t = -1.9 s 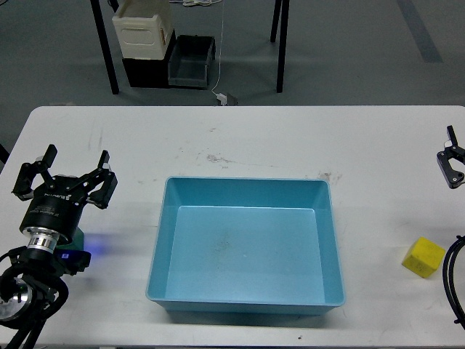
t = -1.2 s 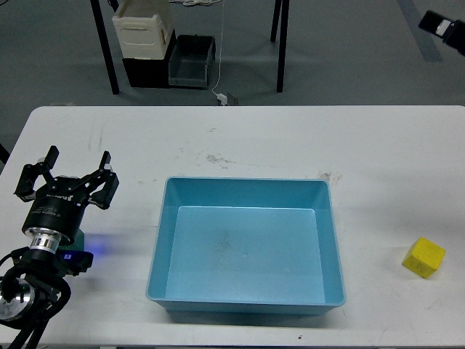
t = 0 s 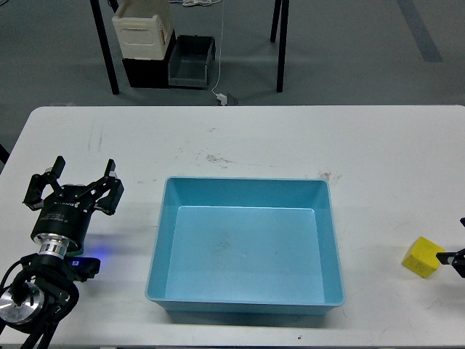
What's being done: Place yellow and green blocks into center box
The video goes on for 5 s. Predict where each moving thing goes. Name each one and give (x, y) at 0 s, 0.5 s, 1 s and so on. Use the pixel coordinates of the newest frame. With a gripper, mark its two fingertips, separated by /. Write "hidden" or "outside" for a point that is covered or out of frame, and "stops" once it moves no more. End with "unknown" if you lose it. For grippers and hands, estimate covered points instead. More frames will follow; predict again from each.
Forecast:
yellow block: (424, 257) (424, 257) (424, 257) (424, 257) (429, 250) (402, 67) (279, 156) (271, 234) (269, 237) (267, 246) (267, 246)
left gripper: (61, 157)/(112, 161) (60, 157)/(111, 160) (59, 159)/(110, 161) (58, 160)/(109, 163) (57, 160)/(108, 163) (56, 159)/(107, 162) (52, 154)/(103, 156) (45, 153)/(97, 154) (40, 148)/(93, 151) (10, 115)/(66, 130) (0, 63)/(38, 73)
right gripper: (438, 257)/(461, 221) (422, 258)/(445, 226) (406, 268)/(426, 236) (411, 273)/(430, 241) (421, 259)/(439, 236) (389, 80)/(418, 55) (272, 172)/(288, 139) (269, 248)/(275, 220) (263, 244)/(272, 215) (224, 174)/(243, 139) (230, 47)/(257, 35)

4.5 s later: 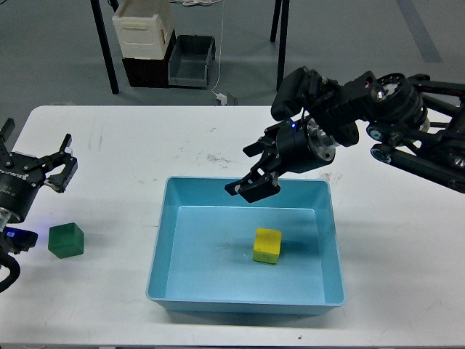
green block: (66, 241) (66, 241) (66, 241) (66, 241) (66, 241) (66, 241) (66, 241) (67, 241) (71, 239) (75, 236) (87, 189)
left gripper: (11, 120)/(69, 135) (0, 67)/(41, 77) (0, 25)/(15, 31) (0, 13)/(18, 11) (52, 81)/(79, 87) (70, 166)/(96, 198) (59, 210)/(80, 245) (58, 221)/(79, 256) (62, 224)/(80, 253) (65, 225)/(80, 248) (76, 178)/(93, 202)
right gripper: (227, 189)/(245, 151) (213, 47)/(241, 34) (388, 51)/(408, 47) outside outside outside outside outside outside outside outside

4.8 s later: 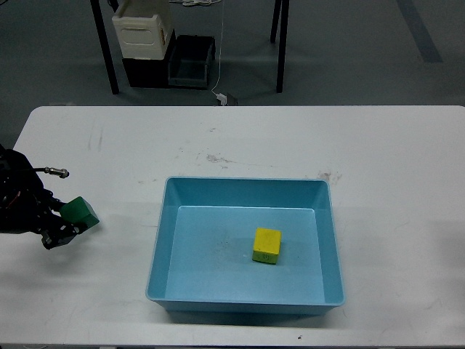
green block: (79, 215) (102, 144) (199, 171) (214, 193) (228, 214) (231, 225) (227, 230) stops
left gripper: (69, 204)/(85, 227) (89, 130)/(107, 158) (190, 155)/(199, 187) (207, 179)/(213, 208) (224, 204)/(227, 228) (227, 214)/(228, 239) (228, 213)/(228, 242) (253, 116)/(262, 103) (111, 55)/(156, 75) (62, 87)/(117, 110) (58, 139)/(112, 147)
right gripper: outside outside outside outside (464, 201)/(464, 196) (464, 189)/(464, 184) (464, 170)/(464, 165) (456, 129)/(464, 125) (444, 129)/(464, 124) (445, 156)/(464, 152) (445, 184)/(464, 180)

